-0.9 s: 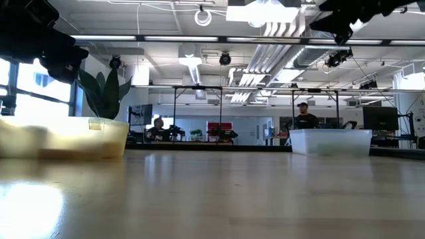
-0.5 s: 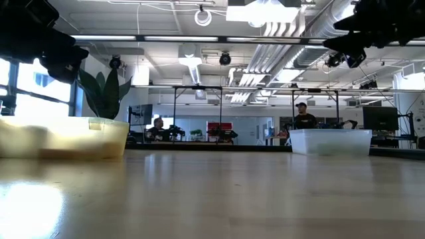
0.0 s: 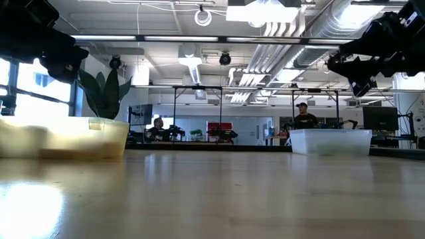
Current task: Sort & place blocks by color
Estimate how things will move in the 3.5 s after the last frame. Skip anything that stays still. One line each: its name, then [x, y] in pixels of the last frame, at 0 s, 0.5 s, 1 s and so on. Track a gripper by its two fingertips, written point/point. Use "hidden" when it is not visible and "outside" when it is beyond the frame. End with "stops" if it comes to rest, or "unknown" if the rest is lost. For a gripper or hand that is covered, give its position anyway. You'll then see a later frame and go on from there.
robot's right gripper: [338, 52]/[328, 67] [333, 61]/[326, 74] stops

